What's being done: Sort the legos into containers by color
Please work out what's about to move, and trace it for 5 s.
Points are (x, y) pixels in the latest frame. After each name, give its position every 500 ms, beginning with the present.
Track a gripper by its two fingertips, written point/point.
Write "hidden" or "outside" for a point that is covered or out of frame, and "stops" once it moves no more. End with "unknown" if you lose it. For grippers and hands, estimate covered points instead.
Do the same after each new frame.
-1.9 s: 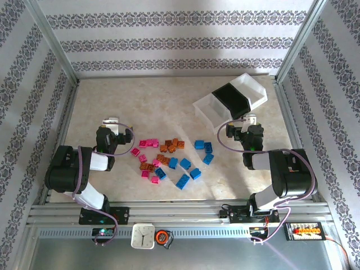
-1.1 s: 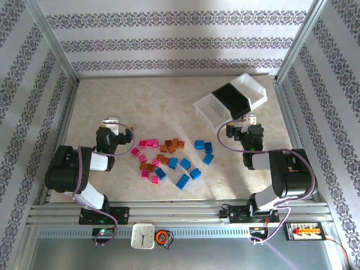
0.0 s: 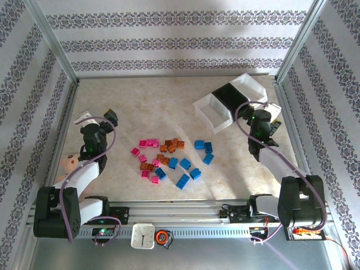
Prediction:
white and black three-compartment tray: (230, 103) (230, 103) (230, 104) (223, 106) (193, 110) (180, 112) stops
robot's left gripper: (92, 120)/(108, 110) (93, 122)/(100, 110) (104, 120)/(110, 110) (118, 127)/(125, 119) (120, 131)/(128, 123) (121, 136)/(129, 127) (128, 137)/(139, 130) (129, 141)/(140, 133) (129, 143)/(140, 136) (129, 144)/(140, 136) (124, 147)/(136, 138)
robot's right gripper: (254, 108)/(272, 119) (232, 98)/(248, 105) (220, 105)/(233, 106) (212, 107)/(215, 107) (177, 110)/(180, 110) (162, 110)/(171, 112) (174, 128)/(187, 126) (181, 160)/(192, 154) (181, 168)/(190, 161) (189, 148)/(193, 146) (198, 106)/(203, 106)

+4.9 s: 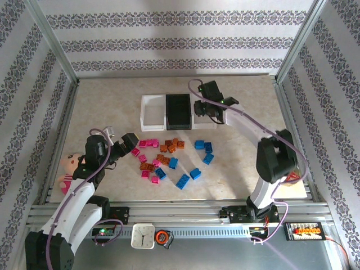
pink lego brick: (135, 152) (135, 152) hidden hidden hidden hidden (180, 116) (179, 118) stops
robot's left gripper: (126, 145)/(137, 137) (123, 150)/(132, 143) (129, 154)/(142, 150) (132, 151)/(141, 149) (132, 147)/(139, 145) (166, 111)/(172, 110) (174, 106)/(184, 105) (163, 108)/(180, 105) (138, 145)/(154, 142) (129, 148)/(146, 144) (128, 149)/(145, 144)
robot's right gripper: (198, 108)/(203, 108) (195, 106)/(205, 106) (196, 112)/(206, 112) (196, 114)/(207, 114) (197, 118)/(208, 118) (205, 131)/(216, 131) (211, 138)/(223, 139) (203, 146)/(215, 145) (175, 164)/(186, 159) (169, 166)/(178, 160) (176, 160)/(182, 156)

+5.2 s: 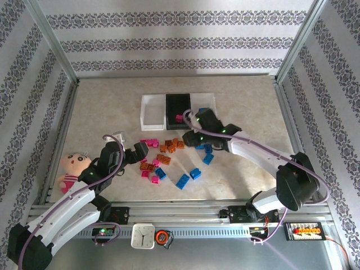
pink lego brick: (142, 159) (142, 159) hidden hidden hidden hidden hidden (180, 109) stops
robot's left gripper: (128, 149)/(145, 145) (129, 152)/(145, 148) (132, 157)/(147, 153) (138, 159)/(149, 157) (140, 156)/(145, 155) (168, 107)/(173, 106) (174, 106)/(184, 105) (160, 127)/(171, 126) (139, 163)/(149, 161) (140, 167)/(145, 165) (133, 159)/(144, 157)
robot's right gripper: (185, 139)/(192, 137) (200, 108)/(207, 108) (197, 109)/(209, 110) (198, 115)/(210, 115) (200, 117)/(212, 117) (206, 127)/(218, 128) (211, 134)/(224, 136) (211, 136)/(223, 137) (207, 137)/(220, 138) stops

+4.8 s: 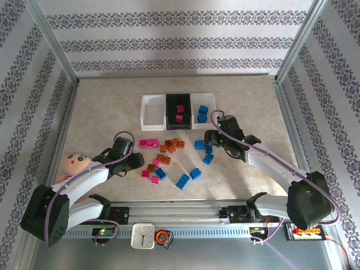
orange lego brick: (166, 160) (166, 160) (166, 160) (166, 160) (166, 160) (166, 160) hidden hidden hidden hidden (152, 120)
robot's left gripper: (134, 163)/(141, 161) (131, 162)/(143, 160) (134, 161)/(140, 160) (155, 113)/(161, 113) (151, 110)/(161, 109) (149, 116)/(164, 114) (128, 145)/(146, 142) (125, 148)/(143, 145) (124, 149)/(142, 146) (124, 154)/(142, 151) (127, 159)/(145, 155)
robot's right gripper: (208, 136)/(220, 137) (208, 137)/(220, 138) (208, 138)/(221, 139) (209, 140)/(221, 141) (210, 142)/(222, 143) (184, 156)/(194, 152) (165, 164)/(174, 158) (164, 164)/(171, 157) (171, 162)/(175, 159) (154, 122)/(158, 120) (146, 112)/(157, 112)

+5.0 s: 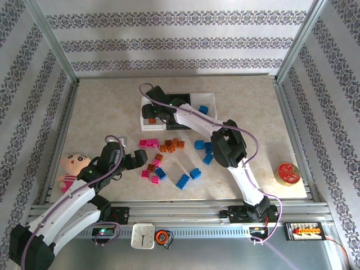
pink lego brick: (156, 163) (156, 163) hidden hidden hidden hidden (179, 113) stops
robot's left gripper: (127, 158)/(145, 155) (141, 162)/(154, 161) (152, 158)/(163, 160) (153, 159)/(161, 162) (156, 152)/(162, 154) (177, 115)/(182, 115) (176, 107)/(186, 108) (158, 111)/(177, 111) (142, 141)/(160, 139) (140, 140)/(158, 139) (138, 142)/(156, 140)
robot's right gripper: (146, 113)/(157, 112) (155, 120)/(167, 120) (177, 128)/(188, 128) (181, 126)/(192, 127) (187, 125)/(198, 126) (202, 130)/(213, 133) (204, 141)/(215, 143) (192, 142)/(203, 141) (191, 144)/(201, 142) (187, 144)/(198, 142) (189, 148)/(196, 146)

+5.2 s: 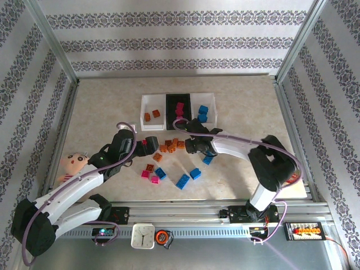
pink lego brick: (143, 144) (143, 144) (143, 144) hidden hidden hidden hidden hidden hidden hidden (175, 110)
robot's left gripper: (137, 143)/(155, 140) (135, 148)/(153, 145) (134, 151)/(152, 148) (137, 151)/(151, 149) (136, 148)/(148, 145) (140, 142)/(147, 141) (141, 136)/(146, 135) (174, 106)/(179, 106) (175, 103)/(188, 103) (151, 125)/(169, 124) (135, 141)/(153, 138)
robot's right gripper: (190, 146)/(196, 145) (194, 106)/(201, 106) (194, 105)/(204, 106) (193, 109)/(205, 110) (195, 114)/(207, 114) (196, 113)/(208, 114) (198, 115)/(209, 116) (206, 129)/(218, 130) (198, 149)/(210, 148) (188, 167)/(199, 163) (189, 173)/(200, 168)

